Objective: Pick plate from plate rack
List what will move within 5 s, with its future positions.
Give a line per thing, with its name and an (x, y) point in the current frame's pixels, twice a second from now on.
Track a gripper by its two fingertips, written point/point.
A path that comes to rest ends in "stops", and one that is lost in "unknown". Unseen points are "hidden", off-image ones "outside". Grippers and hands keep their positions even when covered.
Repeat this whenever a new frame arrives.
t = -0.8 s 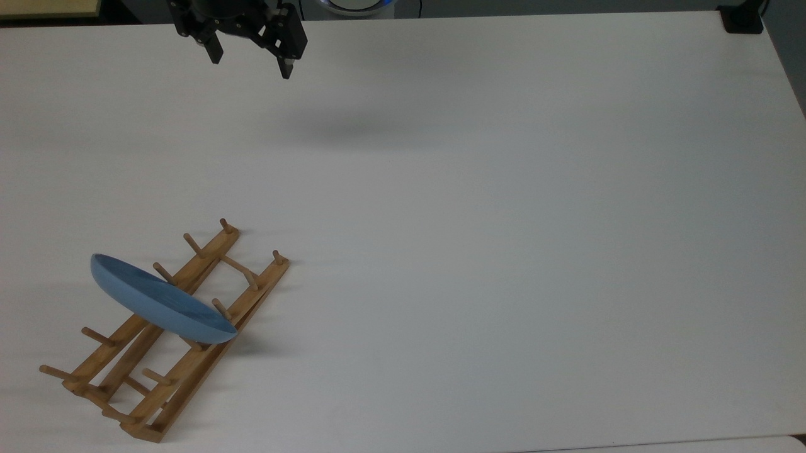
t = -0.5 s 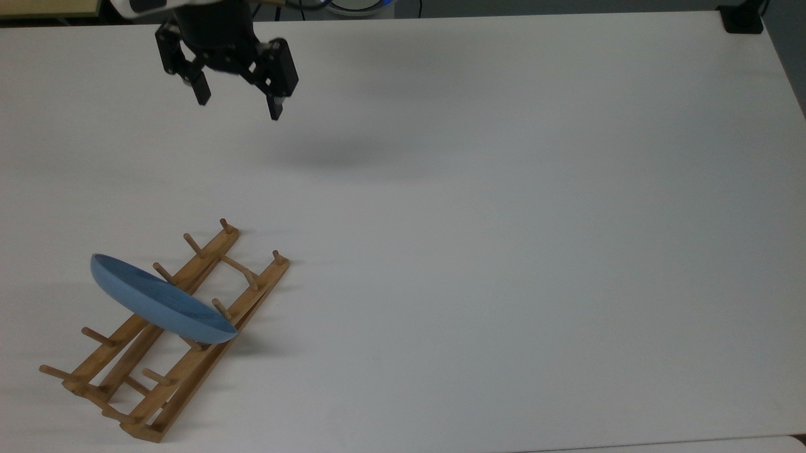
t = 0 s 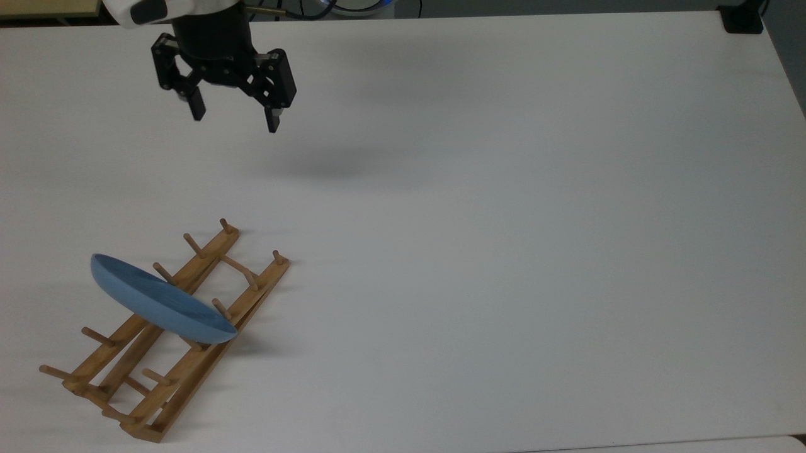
blue plate: (162, 299) (162, 299) (162, 299) (162, 299) (162, 299) (162, 301) (153, 301) (130, 295) (136, 285) (314, 283) (404, 218)
gripper: (204, 117)/(271, 127) (149, 192)/(228, 195) (87, 234)/(157, 240) (75, 256)/(129, 257) (70, 270)/(110, 271) (88, 275)/(98, 275) (84, 273)/(90, 274) (55, 257)/(61, 257) (34, 229)/(41, 231) (244, 255)/(249, 255) (347, 199)/(351, 199)

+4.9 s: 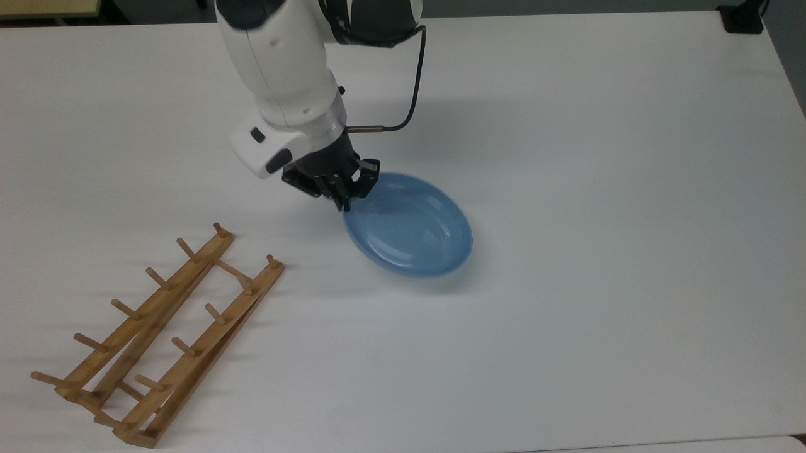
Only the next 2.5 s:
blue plate: (407, 225) (387, 168) (380, 160) stops
gripper: (346, 205)/(350, 205) (330, 163)/(334, 163) (307, 157)/(336, 153) (265, 145)/(323, 145) (222, 76)/(284, 98) (214, 51)/(277, 73)

